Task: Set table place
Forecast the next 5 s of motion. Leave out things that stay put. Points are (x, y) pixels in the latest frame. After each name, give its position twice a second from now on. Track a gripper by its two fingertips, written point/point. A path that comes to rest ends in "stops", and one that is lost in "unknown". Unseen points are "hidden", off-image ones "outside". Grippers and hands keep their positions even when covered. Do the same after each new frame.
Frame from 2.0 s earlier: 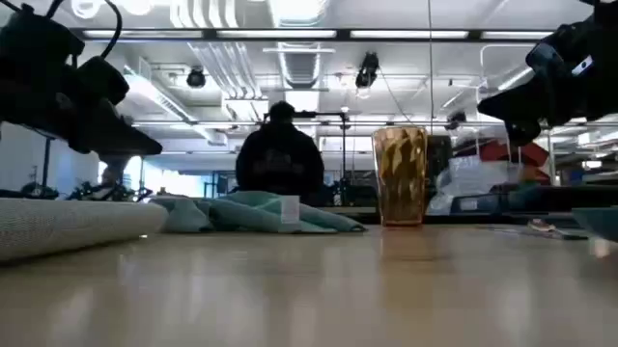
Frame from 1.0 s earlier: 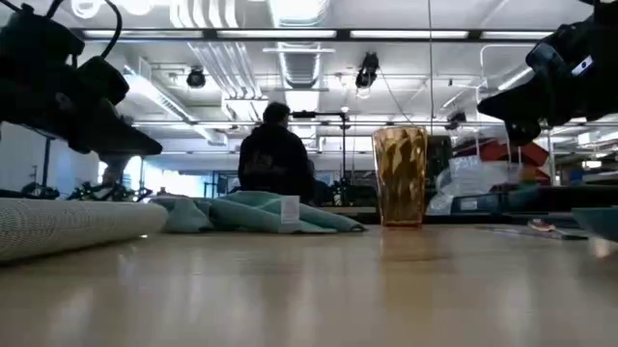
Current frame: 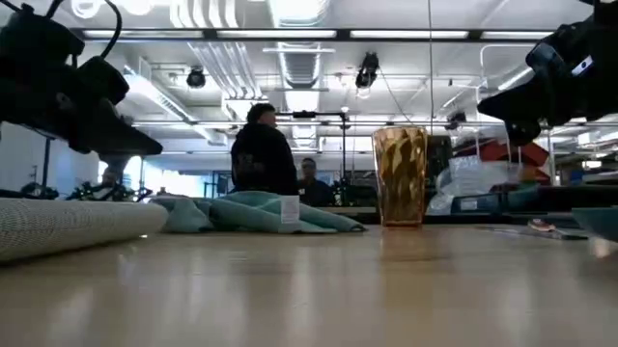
gray woven placemat: (63, 228) (63, 228) (63, 228) (63, 228) (63, 228) (63, 228) (121, 243) (178, 257) (176, 257) (176, 257) (203, 247)
left gripper: (161, 149)/(116, 172) (166, 150)/(116, 172) (175, 134)/(113, 173) (177, 111)/(117, 160) (182, 76)/(128, 93) outside outside (246, 234)/(198, 214) outside outside outside
right gripper: (478, 107)/(517, 146) (478, 107)/(517, 146) (478, 107)/(517, 146) (478, 107)/(517, 146) (478, 107)/(519, 149) (480, 104)/(524, 157) (478, 89)/(513, 144) (464, 84)/(484, 130) (396, 131)/(404, 133) (374, 203)/(383, 204) (378, 219)/(387, 220)

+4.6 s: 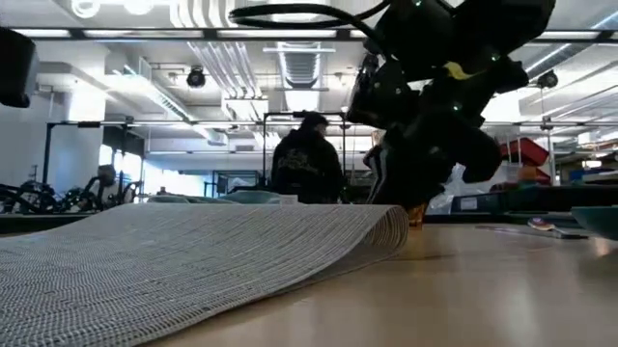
gray woven placemat: (176, 257) (210, 244) (233, 234) (215, 239) (198, 245) (183, 249) stops
teal cloth napkin: (253, 213) (258, 213) (263, 213) stops
left gripper: outside outside (144, 193)/(135, 192) (120, 198)/(107, 197) (96, 203)/(80, 203) (77, 207)/(58, 207) outside outside outside outside outside
right gripper: (370, 217)/(379, 218) (380, 220)/(389, 220) (386, 222)/(396, 222) (375, 221)/(385, 221) (364, 220)/(374, 220) (355, 220)/(365, 220) stops

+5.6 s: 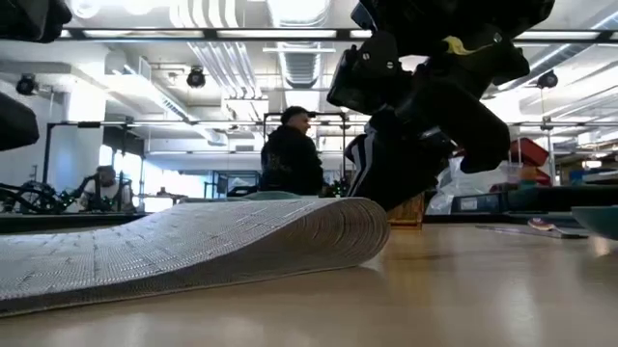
gray woven placemat: (181, 250) (176, 247) (167, 200) (176, 189) (180, 190) (207, 193) (228, 192) (246, 184) (272, 174) (298, 163) (309, 159)
left gripper: outside outside (137, 25)/(129, 27) (162, 24)/(155, 26) (206, 22)/(199, 25) (234, 26)/(228, 29) (249, 23)/(243, 26) outside outside outside outside
right gripper: (353, 221)/(363, 221) (355, 223)/(365, 223) (349, 207)/(358, 207) (350, 212)/(360, 212) (336, 214)/(346, 214) (375, 118)/(403, 111) (413, 60)/(462, 68) (395, 64)/(441, 81) (358, 66)/(390, 76) (322, 67)/(339, 71) (308, 68)/(319, 70)

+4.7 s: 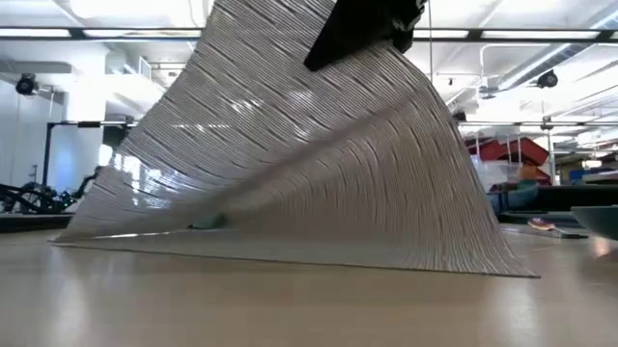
gray woven placemat: (309, 159) (309, 159) (309, 159) (309, 159) (309, 159) (307, 162) (288, 184) (283, 195) (287, 202) (295, 210) (326, 221)
left gripper: outside outside (241, 146)/(179, 140) (237, 190)/(196, 187) (234, 242)/(224, 243) (220, 251)/(209, 252) (102, 262)/(90, 263) (34, 250)/(24, 252) (16, 252)/(6, 255) (19, 267)/(7, 272) outside
right gripper: (307, 67)/(319, 69) (309, 69)/(319, 70) (310, 70)/(319, 70) (311, 70)/(320, 70) (310, 71)/(319, 71) (312, 70)/(320, 70) (334, 73)/(342, 73) (359, 88)/(368, 88) (382, 101)/(390, 101) (403, 110)/(412, 110) (445, 118)/(454, 118)

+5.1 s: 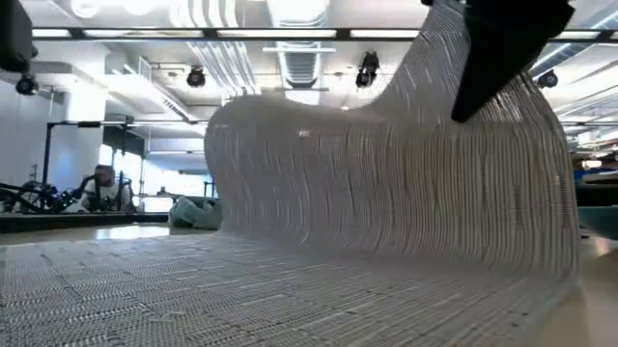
gray woven placemat: (333, 224) (343, 233) (343, 233) (331, 236) (330, 246) (333, 257) (333, 267) (333, 267) (323, 272) (315, 270) (309, 270)
left gripper: outside outside (70, 137)/(58, 142) (14, 249)/(10, 250) outside outside outside outside outside outside outside
right gripper: (455, 120)/(463, 120) (469, 137)/(479, 137) (468, 137)/(478, 137) (471, 138)/(481, 138) (488, 156)/(499, 156) (509, 177)/(520, 178) (568, 128)/(613, 101) (544, 108)/(576, 72) (419, 138)/(427, 136) (439, 225)/(449, 224) (468, 246)/(479, 246)

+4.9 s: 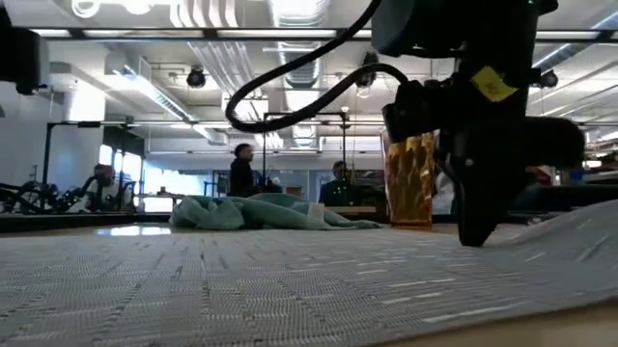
teal cloth napkin: (267, 213) (267, 213) (267, 213) (267, 213) (267, 213) (267, 213) (267, 213) (270, 213) (256, 188) (200, 169) (161, 174)
left gripper: outside outside (27, 232)/(14, 232) (70, 192)/(35, 184) (142, 99)/(66, 73) (182, 141)/(135, 129) (222, 183)/(204, 185) (233, 210)/(220, 208) (228, 137)/(218, 137) (185, 66)/(174, 68) (128, 74)/(117, 77)
right gripper: (466, 245)/(477, 245) (475, 251)/(486, 251) (504, 254)/(522, 254) (527, 230)/(558, 225) (417, 115)/(426, 109) (453, 157)/(462, 154) (489, 199)/(498, 200) (484, 208)/(495, 208) (445, 164)/(453, 164) (365, 122)/(374, 125) (318, 123)/(328, 128)

